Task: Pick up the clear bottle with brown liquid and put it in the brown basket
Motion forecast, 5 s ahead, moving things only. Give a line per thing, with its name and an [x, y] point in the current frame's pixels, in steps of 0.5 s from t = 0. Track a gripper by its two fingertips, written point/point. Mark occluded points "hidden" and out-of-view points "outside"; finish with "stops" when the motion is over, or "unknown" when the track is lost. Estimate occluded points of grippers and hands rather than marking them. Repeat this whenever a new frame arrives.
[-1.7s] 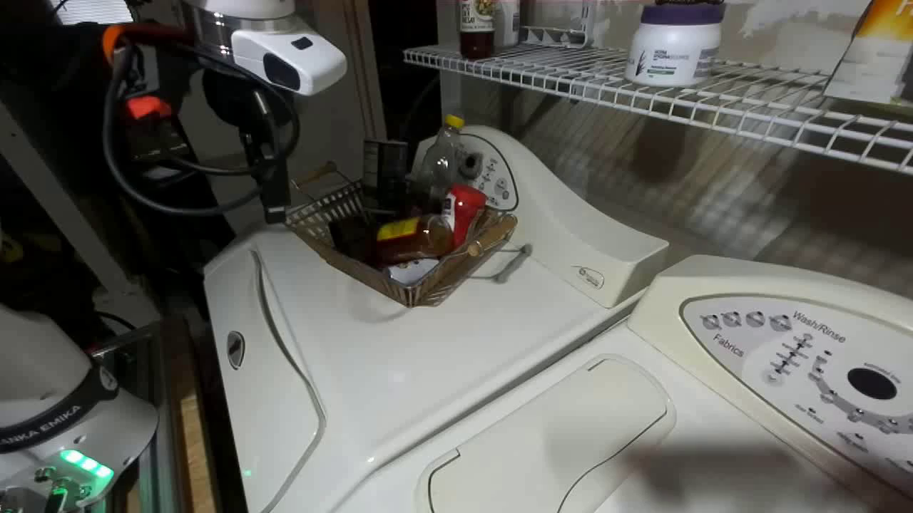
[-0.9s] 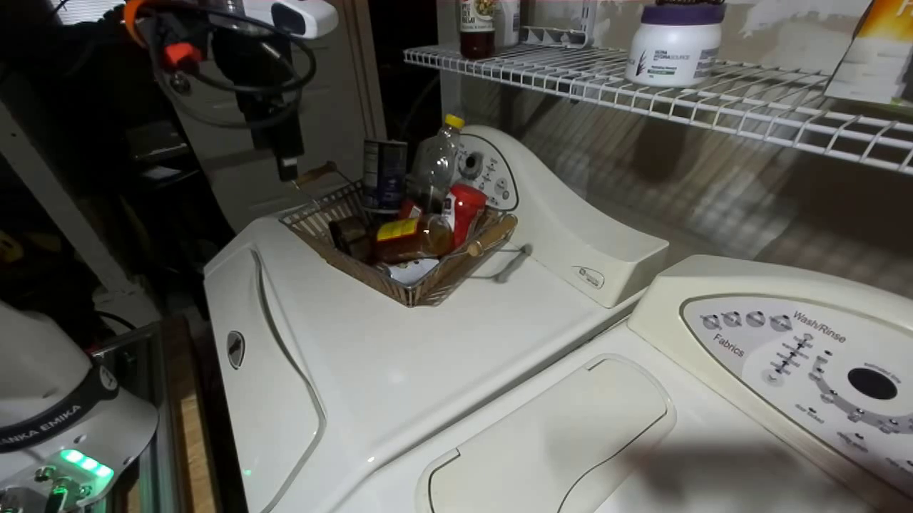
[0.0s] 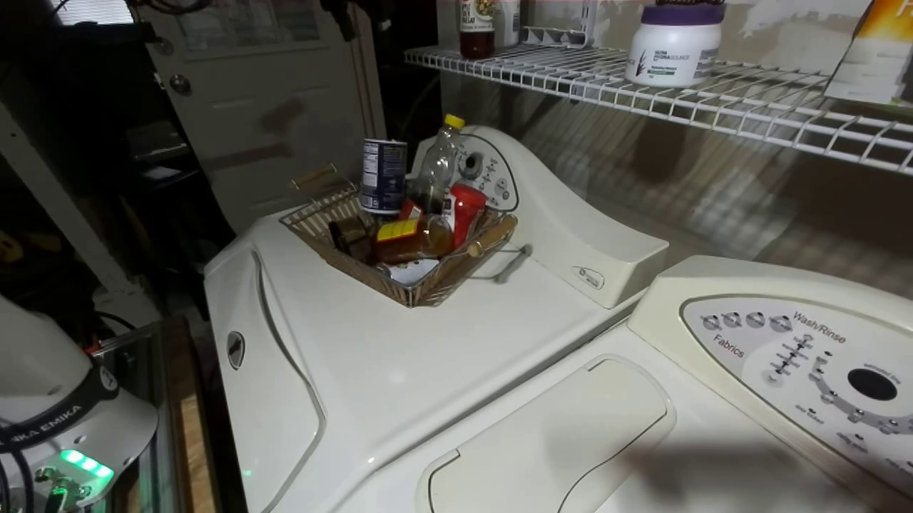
gripper: [386, 45]/[353, 39] [410, 39]/[377, 33] [439, 26]/[408, 18] [457, 18]/[427, 9] [473, 13]/[442, 6] [491, 10]/[460, 3] [486, 15]/[456, 6] [487, 13]/[458, 2] [494, 10]/[473, 2] stops

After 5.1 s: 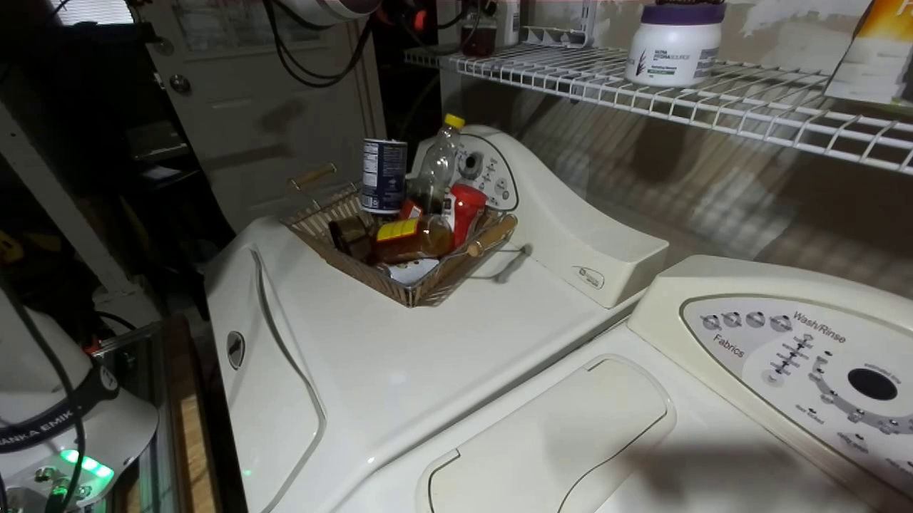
clear bottle with brown liquid: [481, 6] [466, 2] [439, 3] [415, 30] [393, 58] [383, 98] [376, 136] [379, 161] [379, 179] [382, 190] [385, 197]
gripper: [490, 8]/[475, 2] [475, 3]/outside [449, 5]/outside [425, 31]/[412, 22] [403, 71]/[391, 61] [388, 119]/[378, 108] [385, 150]/[377, 136] [385, 176]/[381, 161] [383, 195]/[380, 180] [382, 206]/[380, 186] [386, 187]/[382, 158]

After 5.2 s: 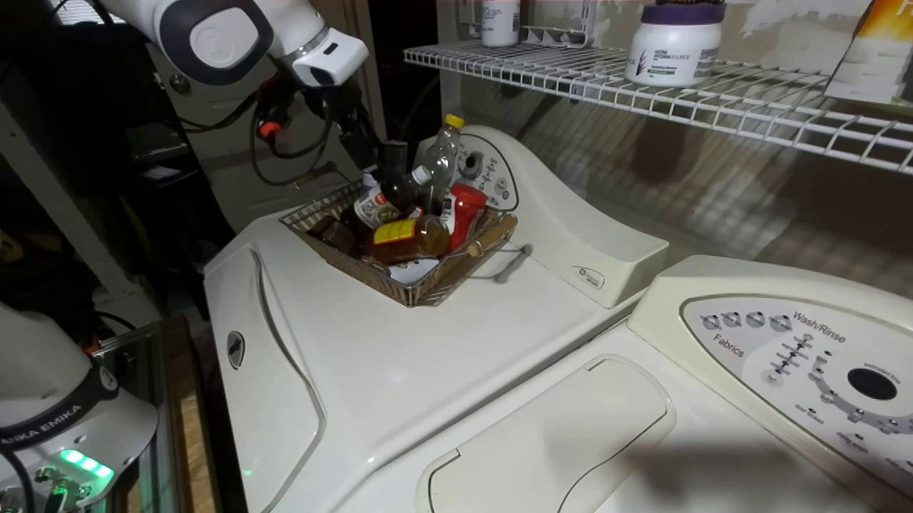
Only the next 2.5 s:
gripper: [381, 176]/[377, 148] [369, 139]/[364, 116] [346, 123]/[346, 103] [330, 115]/[332, 98] stops

